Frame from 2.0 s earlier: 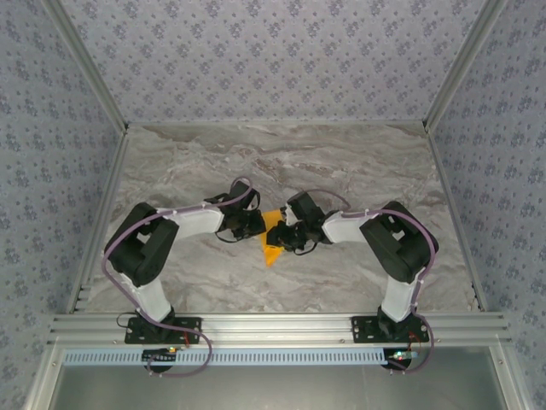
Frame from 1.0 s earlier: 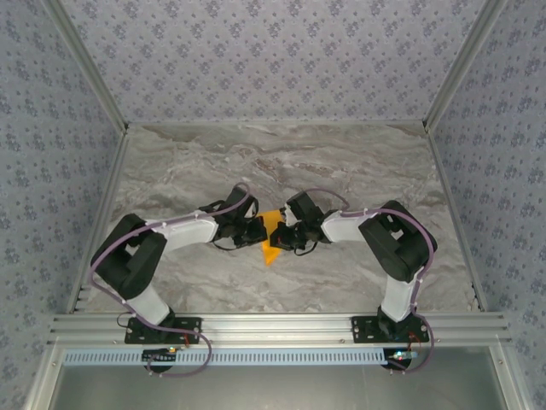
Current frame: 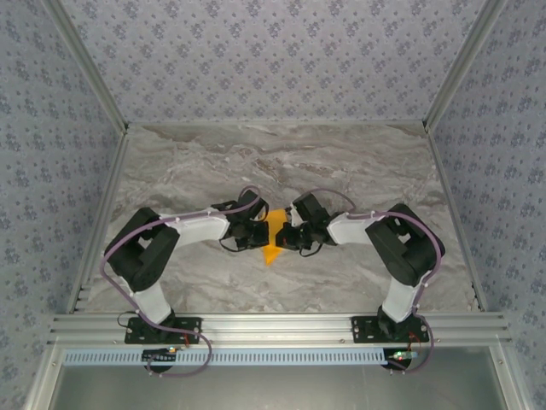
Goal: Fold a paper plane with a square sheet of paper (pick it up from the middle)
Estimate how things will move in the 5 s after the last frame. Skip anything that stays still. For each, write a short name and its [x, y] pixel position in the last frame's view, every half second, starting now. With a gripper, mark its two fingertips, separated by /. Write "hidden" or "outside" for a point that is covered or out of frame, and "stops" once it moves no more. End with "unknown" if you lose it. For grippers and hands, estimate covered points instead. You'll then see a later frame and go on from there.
robot's right gripper: [276, 244]/[276, 244] [297, 227]/[297, 228] [282, 237]/[283, 237] [298, 223]/[299, 223] [274, 250]/[274, 251] [272, 260]/[273, 260] [277, 258]/[277, 258] [274, 253]/[275, 253] [274, 268]/[274, 268] [283, 241]/[284, 241] [282, 244]/[283, 245]

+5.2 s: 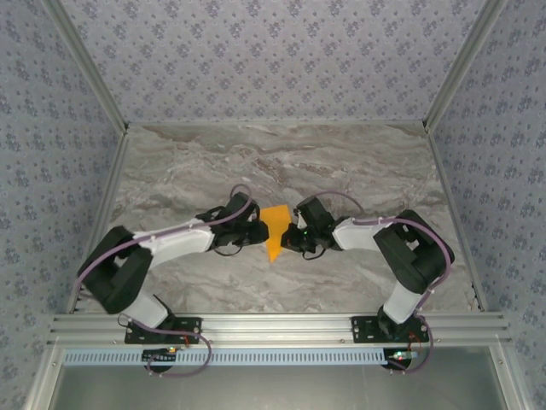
robot's left gripper: [258, 236]/[265, 234] [266, 255]/[266, 255] [265, 260]/[265, 260] [264, 261]/[264, 261] [263, 262]/[263, 262] [262, 262]/[262, 262] [262, 262]/[262, 262] [259, 262]/[259, 262] [266, 243]/[266, 243] [259, 248]/[260, 248] [260, 248]/[260, 248]
robot's right gripper: [281, 245]/[282, 245] [277, 249]/[277, 249] [275, 247]/[276, 247] [271, 256]/[272, 256] [282, 240]/[282, 241] [273, 241]/[273, 241] [273, 248]/[274, 248] [298, 224]/[300, 225] [289, 236]/[298, 241] [283, 240]/[290, 244] [282, 239]/[289, 243]

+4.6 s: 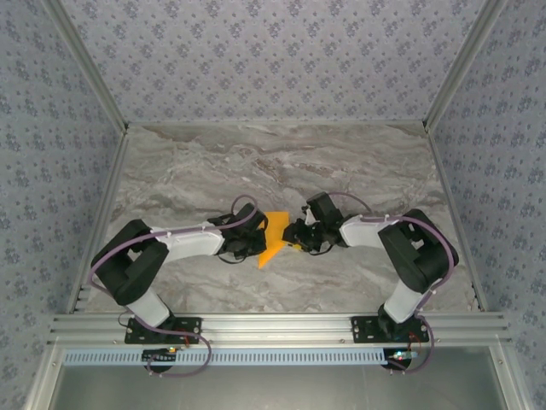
orange folded paper: [272, 235] [272, 235] [272, 235] [272, 235] [272, 235] [272, 235] [272, 235] [272, 234] [276, 227] [291, 208] [299, 219]
robot's left gripper: [259, 248]/[260, 248] [262, 246]/[262, 246] [261, 241]/[262, 241] [258, 242]/[258, 242] [258, 242]/[258, 242] [258, 242]/[258, 242] [258, 242]/[258, 242] [258, 242]/[258, 242] [246, 236]/[253, 234] [239, 223]/[259, 221] [257, 231]/[281, 241]
robot's right gripper: [282, 240]/[289, 244] [282, 239]/[289, 243] [283, 237]/[291, 242] [283, 237]/[290, 241] [282, 235]/[288, 239] [283, 237]/[289, 241] [279, 236]/[284, 239] [274, 234]/[279, 237] [277, 239]/[278, 239] [292, 209]/[292, 210] [297, 220]/[298, 221]

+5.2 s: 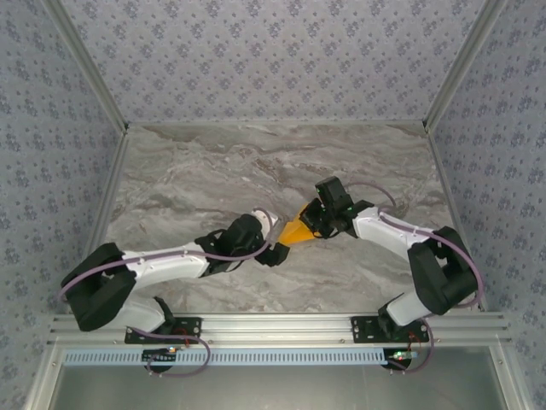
orange folded paper: [302, 227] [304, 228] [304, 228] [304, 229] [305, 230] [307, 232] [306, 233] [305, 234] [305, 233] [295, 223] [287, 220]
robot's left gripper: [264, 233]/[285, 247] [280, 231]/[296, 248] [285, 230]/[295, 241] [288, 235]/[292, 239] [292, 238]/[295, 240] [291, 241]/[294, 242] [293, 245]/[295, 245] [292, 243]/[298, 245] [293, 242]/[295, 243] [273, 227]/[275, 227] [269, 234]/[270, 235]
robot's right gripper: [301, 222]/[302, 222] [302, 229]/[303, 229] [301, 226]/[303, 229] [298, 220]/[307, 231] [304, 215]/[316, 228] [309, 227]/[320, 237] [304, 228]/[313, 236] [302, 229]/[312, 237] [302, 229]/[311, 236] [302, 223]/[312, 231] [302, 223]/[313, 230]

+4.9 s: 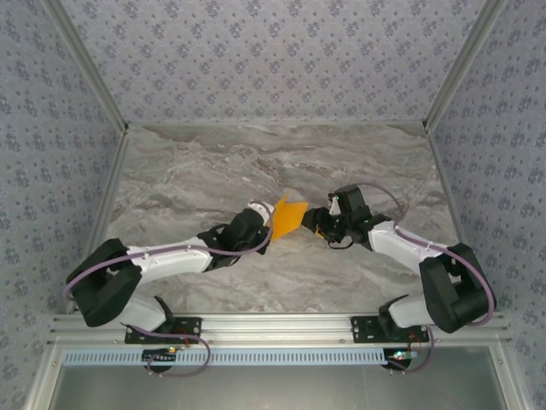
orange folded paper: [286, 217] [291, 231] [298, 232] [298, 235] [297, 234] [297, 232] [293, 232] [290, 232] stops
robot's left gripper: [266, 228]/[267, 228] [276, 244]/[277, 244] [285, 246]/[286, 246] [288, 245]/[288, 245] [289, 247]/[290, 247] [290, 244]/[291, 244] [286, 246]/[286, 246] [282, 245]/[283, 245] [277, 244]/[282, 243] [268, 238]/[277, 237] [274, 237]/[280, 236]
robot's right gripper: [301, 223]/[312, 230] [306, 221]/[316, 228] [308, 227]/[319, 234] [305, 228]/[315, 235] [301, 233]/[311, 240] [296, 228]/[305, 233] [292, 229]/[302, 234] [287, 229]/[299, 234] [283, 229]/[297, 233] stops

